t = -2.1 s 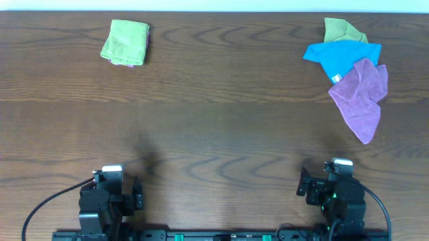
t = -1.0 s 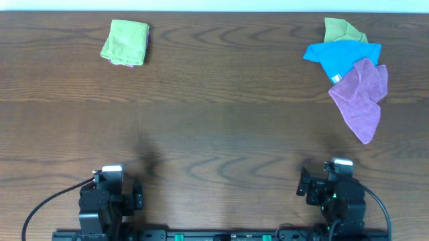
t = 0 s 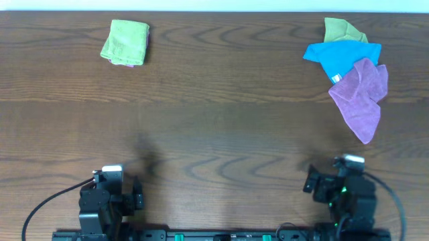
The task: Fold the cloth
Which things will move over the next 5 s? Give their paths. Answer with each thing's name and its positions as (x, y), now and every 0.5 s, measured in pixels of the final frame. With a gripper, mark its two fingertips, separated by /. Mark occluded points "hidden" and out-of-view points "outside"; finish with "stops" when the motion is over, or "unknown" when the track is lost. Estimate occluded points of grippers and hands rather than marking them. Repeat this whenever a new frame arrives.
purple cloth: (361, 98) (361, 98) (361, 98) (361, 98) (361, 98) (361, 98) (361, 98) (361, 98) (360, 99) (349, 102) (303, 108)
robot's right gripper: (312, 166)/(347, 173) (344, 132)/(382, 149) (356, 100)/(390, 119) (358, 92)/(388, 109) (346, 95)/(366, 109) (341, 92)/(360, 105) (340, 90)/(357, 103) (341, 95)/(350, 102) (346, 96)/(346, 96) (332, 90)/(332, 90) (255, 95)/(255, 95)

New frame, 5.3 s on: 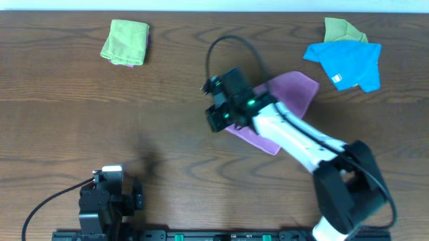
purple cloth: (275, 111) (245, 118) stops
robot's left gripper: (101, 179)/(136, 179) (101, 179)/(136, 179) (101, 179)/(136, 179) (101, 179)/(135, 178) (118, 163)/(152, 167) (155, 137)/(180, 139) (170, 144)/(188, 132) (182, 143)/(199, 131) (185, 142)/(203, 129) (196, 139)/(207, 134) (202, 140)/(202, 140)
robot's right gripper: (211, 116)/(211, 116) (167, 163)/(186, 147) (178, 124)/(204, 110) (226, 129)/(255, 116) (243, 157)/(270, 142) (253, 169)/(282, 159) (257, 163)/(286, 159) (262, 158)/(290, 157) (260, 159)/(288, 158) (260, 160)/(287, 159) (262, 164)/(290, 165)

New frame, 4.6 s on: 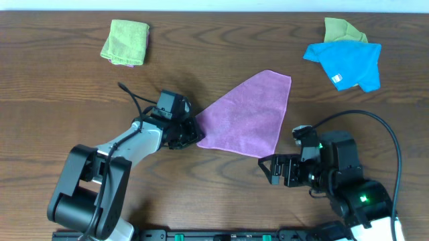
purple cloth: (247, 118) (247, 118) (247, 118) (245, 119) (244, 119) (243, 120) (241, 116) (235, 97) (227, 66) (223, 35) (223, 58)
robot's left gripper: (200, 138)/(204, 136) (201, 142)/(202, 142) (201, 141)/(201, 141) (200, 145)/(201, 145) (200, 146)/(201, 146) (199, 149)/(200, 148) (199, 148)/(200, 148) (188, 87)/(188, 87) (188, 42)/(189, 42) (180, 7)/(181, 6) (183, 54)/(184, 54)
robot's right gripper: (260, 162)/(287, 161) (261, 165)/(289, 166) (260, 164)/(279, 171) (260, 155)/(278, 165) (257, 141)/(273, 151) (262, 144)/(270, 149) (264, 151)/(264, 151) (263, 102)/(263, 102) (278, 42)/(278, 42) (279, 11)/(279, 11) (271, 47)/(271, 47)

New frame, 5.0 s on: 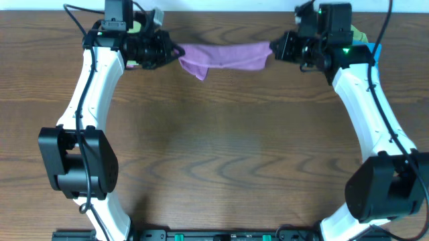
purple cloth: (223, 58) (241, 78) (246, 94) (247, 109) (249, 124) (251, 121) (253, 114) (253, 111) stops
robot's left gripper: (183, 54)/(184, 54) (200, 69)/(200, 69) (212, 104)/(213, 104) (204, 136)/(205, 136) (200, 157)/(201, 157) (210, 138)/(211, 138) (220, 102)/(220, 101) (216, 88)/(217, 88) (215, 87)/(215, 87) (215, 88)/(216, 88) (207, 90)/(217, 87)
robot's right gripper: (271, 47)/(271, 47) (284, 71)/(284, 71) (291, 107)/(291, 107) (291, 144)/(291, 144) (291, 168)/(291, 168) (300, 145)/(300, 145) (301, 125)/(301, 125) (301, 111)/(301, 111) (300, 110)/(300, 110) (300, 111)/(300, 111) (294, 111)/(309, 115)

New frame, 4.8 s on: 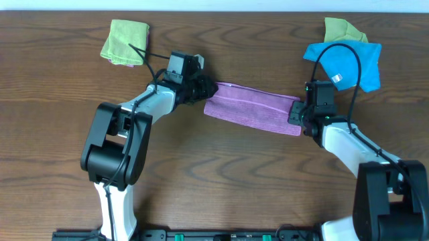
purple cloth: (253, 108) (253, 108) (253, 108) (253, 108) (252, 108) (252, 108) (252, 108) (247, 108) (238, 101) (234, 100) (230, 100)
robot's left gripper: (210, 90)/(218, 88) (194, 90)/(208, 85) (208, 79)/(209, 79) (219, 94)/(219, 94) (216, 99)/(217, 99) stops
robot's right gripper: (297, 110)/(304, 112) (293, 117)/(312, 123) (287, 110)/(308, 122) (293, 114)/(312, 127) (291, 112)/(309, 125) (288, 109)/(301, 120) (289, 110)/(289, 110) (278, 104)/(278, 104) (261, 82)/(261, 82) (234, 81)/(234, 81) (226, 86)/(226, 86)

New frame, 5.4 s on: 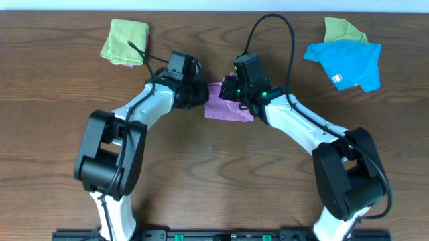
robot's left gripper: (208, 98)/(208, 98) (189, 85)/(189, 85) (179, 83)/(180, 83) (169, 82)/(170, 82) (166, 85)/(174, 83) (163, 85)/(174, 82) (149, 84)/(161, 79) (146, 89)/(169, 78) (156, 93)/(177, 81) (177, 99)/(199, 90) (184, 116)/(204, 103)
robot's right gripper: (225, 86)/(225, 86) (215, 93)/(215, 93) (192, 88)/(217, 93) (190, 82)/(215, 87) (210, 87)/(236, 95) (199, 100)/(225, 106) (179, 109)/(205, 112) (196, 88)/(222, 92) (243, 86)/(274, 84) (278, 141)/(313, 137) (290, 165)/(324, 169)

